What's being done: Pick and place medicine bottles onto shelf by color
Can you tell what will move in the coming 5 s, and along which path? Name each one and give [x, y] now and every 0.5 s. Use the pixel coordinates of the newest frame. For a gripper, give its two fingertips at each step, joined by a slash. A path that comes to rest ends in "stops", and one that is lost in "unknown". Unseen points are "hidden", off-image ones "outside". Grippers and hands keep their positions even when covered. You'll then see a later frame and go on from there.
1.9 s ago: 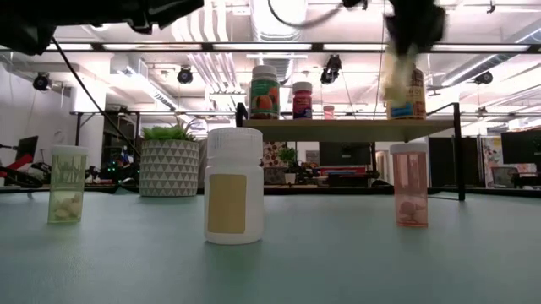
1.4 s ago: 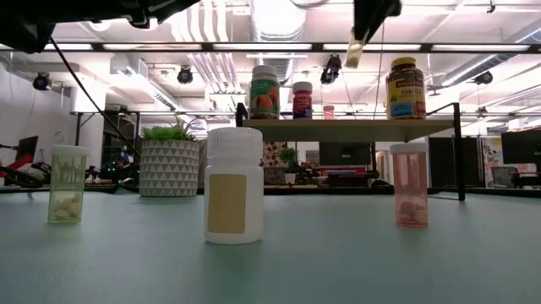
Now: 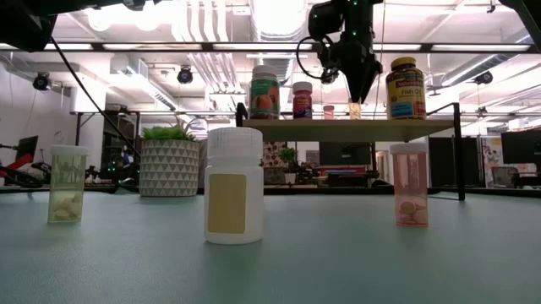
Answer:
robot's right gripper: [356, 100]/[360, 101] [349, 88]/[351, 89] [352, 99]/[352, 99] [348, 95]/[349, 95] [343, 41]/[343, 41] [383, 17]/[383, 18] [411, 67]/[407, 69] [429, 129]/[400, 141] [408, 142]/[386, 152] [405, 147]/[388, 153] [401, 148]/[392, 151]

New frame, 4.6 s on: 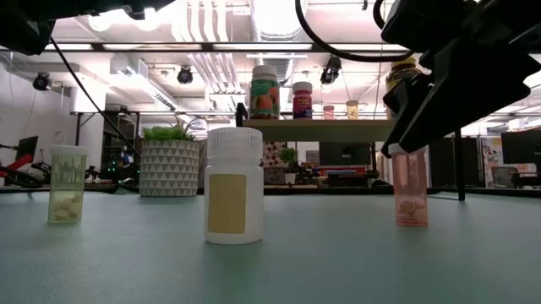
pink translucent pill bottle: [409, 184] [404, 179] [388, 120] [351, 47] [340, 52] [353, 100] [353, 108] stops
robot's right gripper: [405, 147]/[389, 153] [402, 148]/[391, 151] [384, 88]/[375, 97] [336, 2]/[336, 10] [331, 51]/[334, 52] [343, 90]/[347, 89] [342, 97]/[347, 96] [341, 97]/[348, 96] [341, 83]/[343, 82] [342, 87]/[342, 87] [347, 93]/[347, 93]

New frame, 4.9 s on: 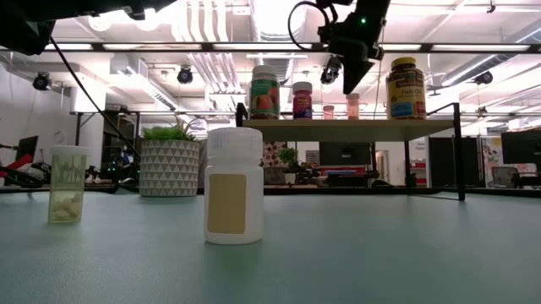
robot's right gripper: [347, 93]/[347, 93] [350, 94]/[350, 94] [349, 89]/[349, 89] [318, 39]/[318, 39] [298, 47]/[298, 47] [299, 53]/[299, 53] [299, 53]/[299, 53] outside [320, 62]/[320, 62] [325, 97]/[326, 97] [327, 101]/[327, 101]

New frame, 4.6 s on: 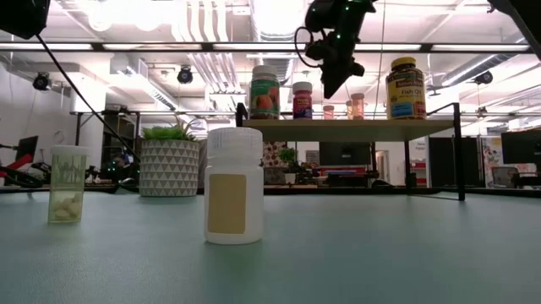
pink translucent pill bottle: [329, 117] hidden hidden hidden hidden hidden hidden hidden hidden [329, 77] [321, 16]
robot's right gripper: [327, 95]/[327, 95] [328, 104]/[328, 104] [337, 106]/[337, 106] [339, 107]/[339, 107] [338, 103]/[338, 103] [345, 114]/[350, 113] [338, 117]/[353, 118] [341, 127]/[352, 127] [343, 127]/[347, 128] [330, 87]/[334, 89] [320, 10]/[322, 17]

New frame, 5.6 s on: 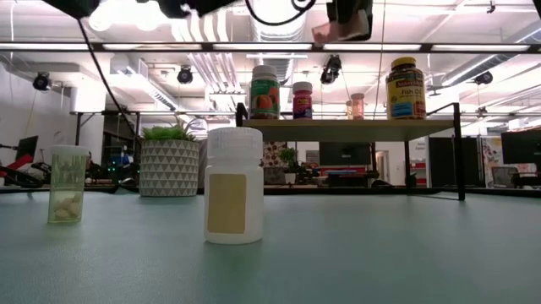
pink translucent pill bottle: [341, 29] [330, 30] [326, 26] [325, 28] [323, 30] hidden hidden hidden hidden hidden [261, 0]
robot's left gripper: outside [290, 6]/[299, 19] [296, 4]/[302, 10] [298, 16]/[301, 22] [298, 19]/[299, 22] [281, 18]/[283, 20] outside outside outside stops
robot's right gripper: [345, 27]/[346, 35] [337, 27]/[337, 37] [331, 21]/[332, 33] [330, 20]/[331, 32] [330, 19]/[331, 34] outside/[320, 14] outside outside outside outside outside

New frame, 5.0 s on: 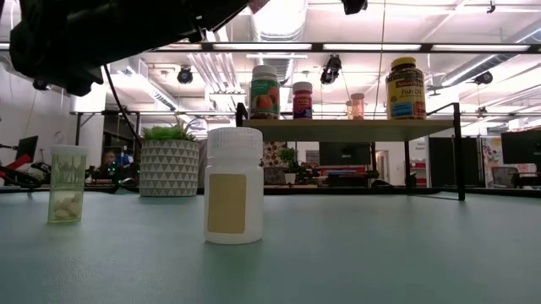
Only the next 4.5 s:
pink translucent pill bottle: [261, 0] hidden [332, 73] [334, 96] [340, 115] [344, 117] stops
robot's right gripper: outside outside [318, 26]/[323, 29] [331, 97]/[337, 98] [337, 106]/[343, 106] [341, 113]/[347, 113] [337, 107]/[346, 108] [346, 82]/[353, 83] [352, 91]/[352, 91] [351, 102]/[351, 102]

